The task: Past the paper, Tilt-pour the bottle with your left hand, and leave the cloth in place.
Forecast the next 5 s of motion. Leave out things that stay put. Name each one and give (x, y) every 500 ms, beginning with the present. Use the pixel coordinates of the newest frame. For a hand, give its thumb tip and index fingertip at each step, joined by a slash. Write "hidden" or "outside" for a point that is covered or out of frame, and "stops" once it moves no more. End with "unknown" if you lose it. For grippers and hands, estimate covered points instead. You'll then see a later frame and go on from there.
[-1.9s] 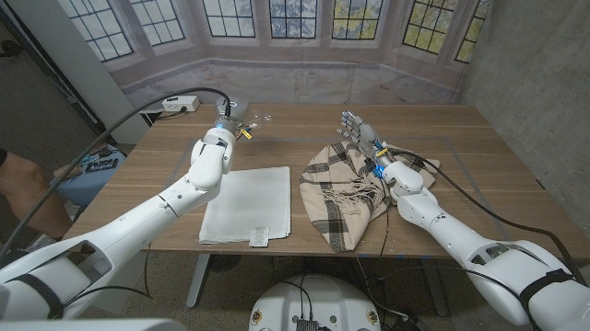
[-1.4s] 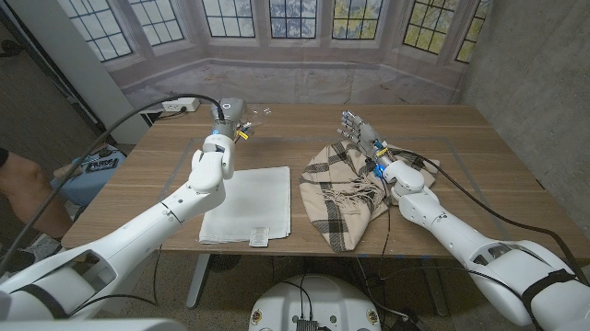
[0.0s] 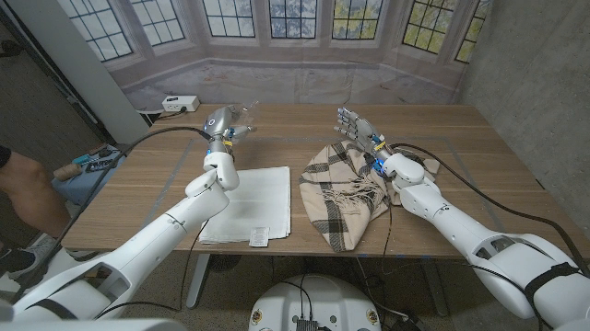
clear plastic bottle: (239, 120) (240, 121) (241, 124) (243, 127) (245, 131) (245, 135) (242, 138) stops
left robot hand: (253, 129)/(237, 113) (255, 127)/(238, 113) (256, 127)/(239, 117) (258, 127)/(241, 120) (259, 130)/(242, 124) (258, 133)/(242, 128) (254, 138)/(237, 131) (251, 139)/(237, 130) (251, 139)/(237, 130) stops

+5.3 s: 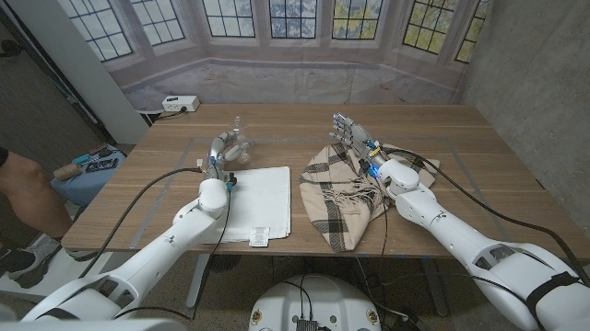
left robot hand: (249, 144)/(235, 135) (248, 145)/(234, 137) (246, 146)/(232, 138) (246, 145)/(232, 137) (245, 145)/(232, 136) (244, 145)/(232, 137) (243, 145)/(231, 138) (237, 145)/(223, 135) (236, 142)/(222, 130) (241, 140)/(228, 128) (244, 142)/(233, 131)

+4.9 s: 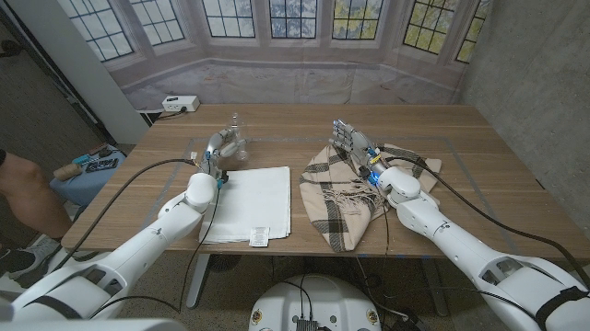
clear plastic bottle: (238, 140) (240, 141) (240, 141) (241, 141) (242, 141) (241, 141) (239, 143) (247, 144) (263, 141) (267, 146) (267, 146)

